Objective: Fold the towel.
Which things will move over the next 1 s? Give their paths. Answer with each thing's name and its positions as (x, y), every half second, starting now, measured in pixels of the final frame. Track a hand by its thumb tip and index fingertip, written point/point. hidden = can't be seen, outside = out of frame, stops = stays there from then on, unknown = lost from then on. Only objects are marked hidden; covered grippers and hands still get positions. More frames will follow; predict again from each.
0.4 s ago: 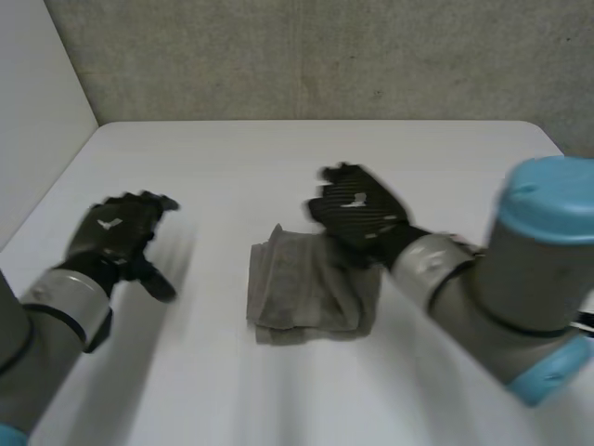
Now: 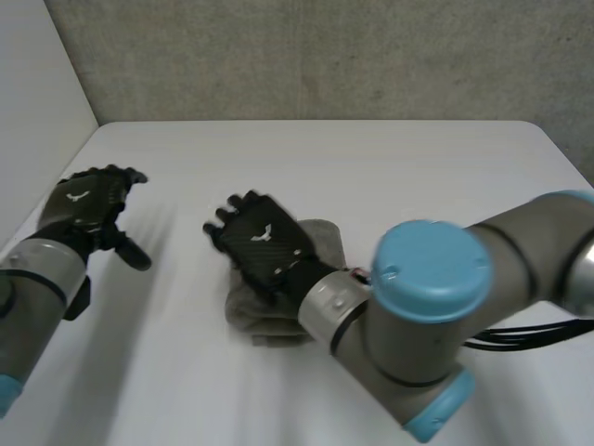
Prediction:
left hand: (147, 266)/(146, 180) (253, 308)/(265, 227) (251, 304)/(262, 220)
right hand: (271, 300)/(206, 229) (355, 305)/(335, 223) (350, 300)/(329, 219)

